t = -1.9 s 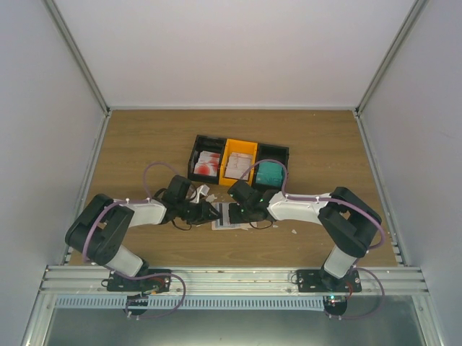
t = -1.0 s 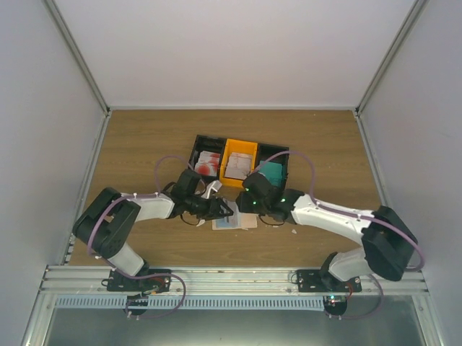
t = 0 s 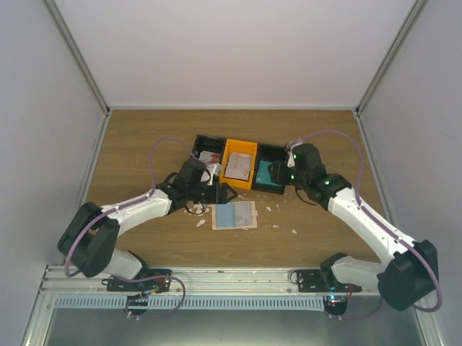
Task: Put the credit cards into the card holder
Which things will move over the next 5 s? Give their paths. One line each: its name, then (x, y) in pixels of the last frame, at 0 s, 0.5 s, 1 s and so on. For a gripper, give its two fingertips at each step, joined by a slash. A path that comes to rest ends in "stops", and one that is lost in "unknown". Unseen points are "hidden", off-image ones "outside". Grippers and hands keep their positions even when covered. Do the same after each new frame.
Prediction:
row of black and yellow card bins: (239, 164) (239, 164) (238, 164) (228, 162) stops
teal credit card: (270, 174) (270, 174) (269, 174) (259, 173) (256, 172) (256, 173) stops
robot's left gripper: (223, 195)/(236, 194) (204, 185)/(215, 183) (205, 188)/(215, 185) (208, 188)/(218, 185) (208, 183)/(216, 180) stops
robot's right gripper: (269, 168)/(283, 169) (267, 170)/(275, 169) (261, 169)/(269, 167) (248, 166)/(255, 163) (247, 170)/(256, 165) (247, 174)/(255, 169) (248, 179)/(256, 174) (247, 182)/(254, 178) (246, 187)/(253, 183) (250, 182)/(251, 181) (252, 171)/(253, 171)

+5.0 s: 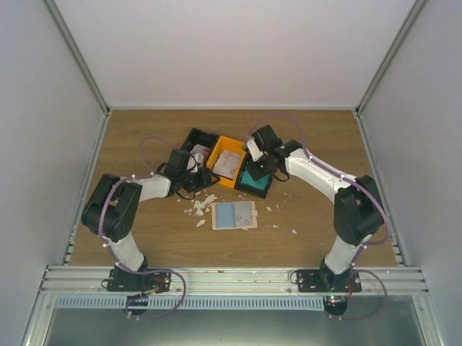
teal credit card: (254, 175) (244, 161) (230, 179) (225, 188) (227, 194) (233, 203) (239, 213) (238, 213) (235, 213) stops
robot's left gripper: (211, 183)/(220, 179) (213, 176)/(222, 173) (220, 181)/(224, 180) (220, 187)/(220, 187) (218, 189)/(219, 189) (206, 200)/(217, 196) (207, 216)/(215, 213) (210, 220)/(214, 219) stops
robot's right gripper: (252, 171)/(253, 171) (246, 159)/(246, 159) (233, 176)/(233, 176) (228, 185)/(229, 186) (229, 190)/(229, 190) (237, 198)/(237, 198) (241, 212)/(241, 212) (240, 213)/(240, 213) (238, 212)/(238, 212) (236, 212)/(236, 212) (232, 213)/(233, 213)

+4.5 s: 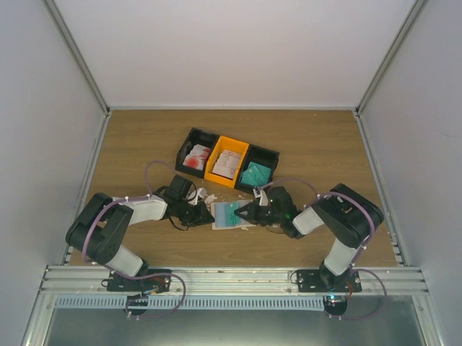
robot's left gripper: (211, 221)/(214, 220) (212, 222)/(214, 221) (213, 222)/(215, 222) (215, 219)/(218, 219) (218, 221)/(220, 220) (219, 223)/(221, 222) (218, 223)/(220, 222) (216, 219)/(220, 218) (208, 199)/(219, 198) (207, 197)/(219, 195) (212, 200)/(224, 198)
robot's right gripper: (235, 213)/(235, 213) (232, 213)/(233, 213) (234, 208)/(242, 211) (238, 201)/(249, 205) (237, 208)/(244, 210) (234, 211)/(240, 212) (230, 210)/(235, 211) (233, 203)/(240, 204) (255, 158)/(270, 155) (254, 169)/(266, 165) (251, 171)/(261, 167)

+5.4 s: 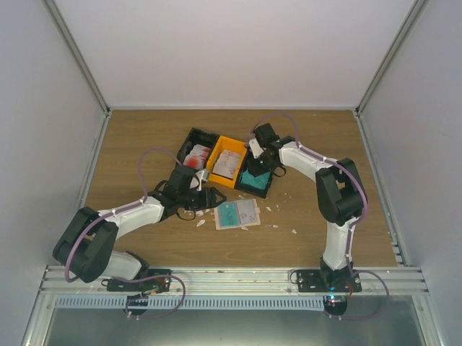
robot's left gripper: (215, 201)/(226, 199) (217, 201)/(227, 199) (219, 200)/(229, 198) (222, 198)/(230, 196) (225, 197)/(233, 194) (230, 195)/(236, 192) (232, 195)/(238, 193) stops
robot's right gripper: (250, 172)/(257, 169) (248, 175)/(253, 173) (249, 177)/(256, 174) (249, 178)/(256, 174) (249, 179)/(255, 176) (248, 181)/(253, 178) (247, 184)/(252, 182) (244, 191)/(249, 188) (243, 192)/(248, 189) (237, 188)/(244, 185) (241, 188)/(249, 185)

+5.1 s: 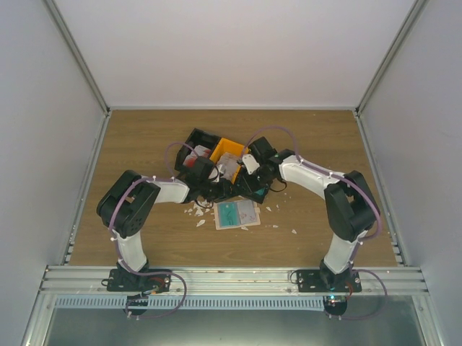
teal credit card: (252, 183) (250, 175) (248, 167) (245, 159) (239, 157) (237, 167) (234, 174) (230, 185) (227, 197) (229, 205) (231, 212)
robot's left gripper: (234, 195)/(240, 193) (235, 195)/(241, 193) (239, 191)/(246, 189) (235, 177)/(242, 176) (225, 165)/(232, 169) (230, 171)/(231, 173) (229, 177)/(230, 178) (223, 189)/(224, 189) (223, 200)/(224, 200) (227, 213)/(228, 212) (229, 213)/(229, 213)
robot's right gripper: (240, 190)/(248, 187) (246, 186)/(247, 186) (252, 170)/(252, 170) (259, 155)/(259, 155) (246, 153)/(246, 153) (242, 165)/(242, 165) (243, 172)/(247, 169) (255, 176)/(265, 175) (259, 191)/(270, 189) (251, 216)/(263, 213) (256, 215)/(264, 214)

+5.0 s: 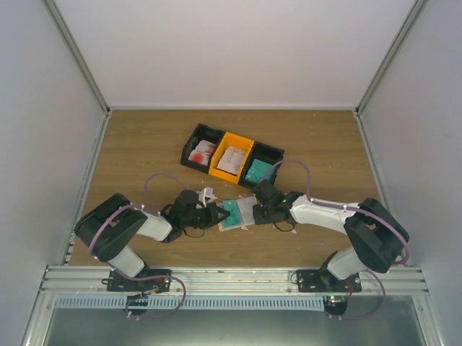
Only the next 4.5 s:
beige card holder with clear sleeves: (239, 213) (237, 213) (235, 213) (235, 213) (235, 213) (234, 212) (234, 210) stops
teal credit card: (230, 215) (228, 214) (227, 214) (226, 214) (226, 214) (225, 213) (225, 210) stops
robot's right gripper: (256, 215)/(264, 214) (252, 216)/(259, 215) (250, 218)/(257, 218) (250, 218)/(256, 217) (250, 218)/(256, 217) (250, 217)/(255, 216) stops

